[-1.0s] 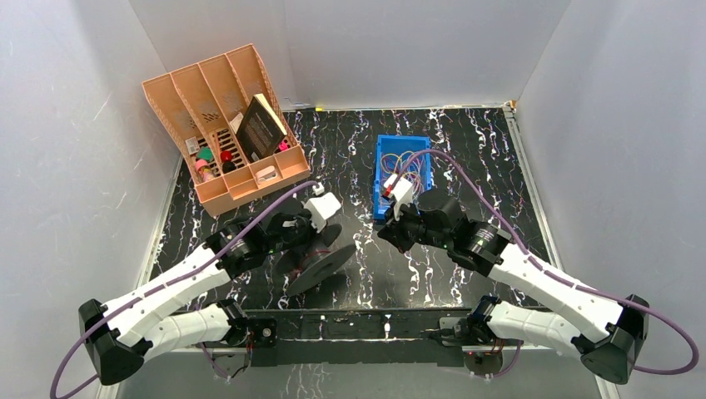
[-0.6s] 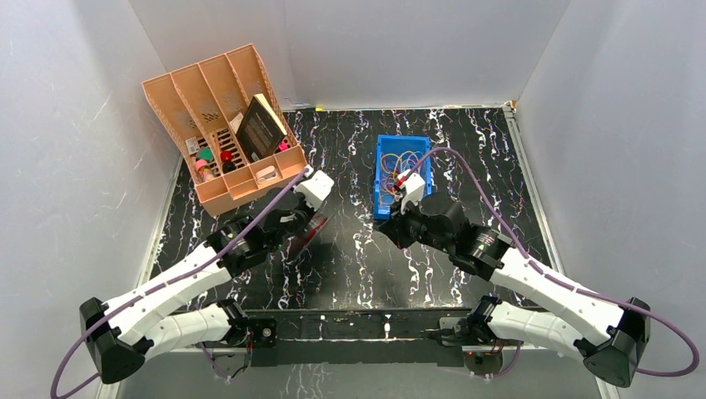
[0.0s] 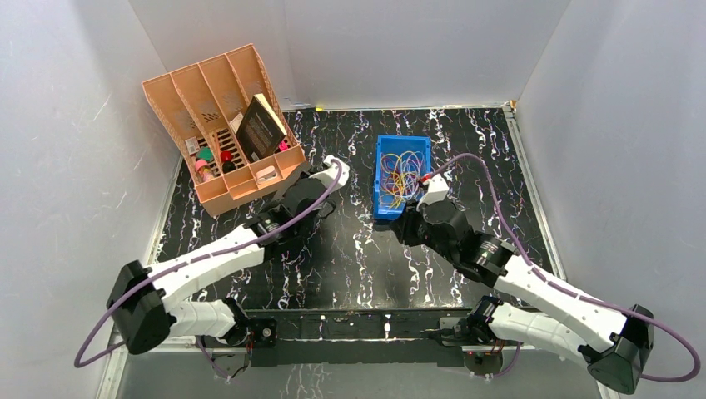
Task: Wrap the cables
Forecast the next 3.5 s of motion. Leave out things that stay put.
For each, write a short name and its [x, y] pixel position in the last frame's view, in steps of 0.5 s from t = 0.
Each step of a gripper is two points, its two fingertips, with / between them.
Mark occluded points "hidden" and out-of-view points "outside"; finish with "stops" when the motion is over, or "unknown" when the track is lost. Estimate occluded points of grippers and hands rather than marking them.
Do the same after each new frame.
black cable spool: [292, 209] [298, 205] [301, 208] [303, 214] stops
robot's left gripper: [302, 178]/[303, 179] [311, 184]/[312, 185] [321, 192]/[324, 194] [326, 204]/[335, 211] [329, 207]/[352, 220] [336, 198]/[366, 213] [327, 184]/[358, 195] [284, 181]/[318, 183]
robot's right gripper: [391, 223]/[396, 222] [398, 225]/[403, 225] [401, 227]/[408, 227] [408, 227]/[415, 227] [412, 233]/[424, 234] [409, 234]/[431, 235] [396, 224]/[427, 222] [413, 197]/[444, 201]

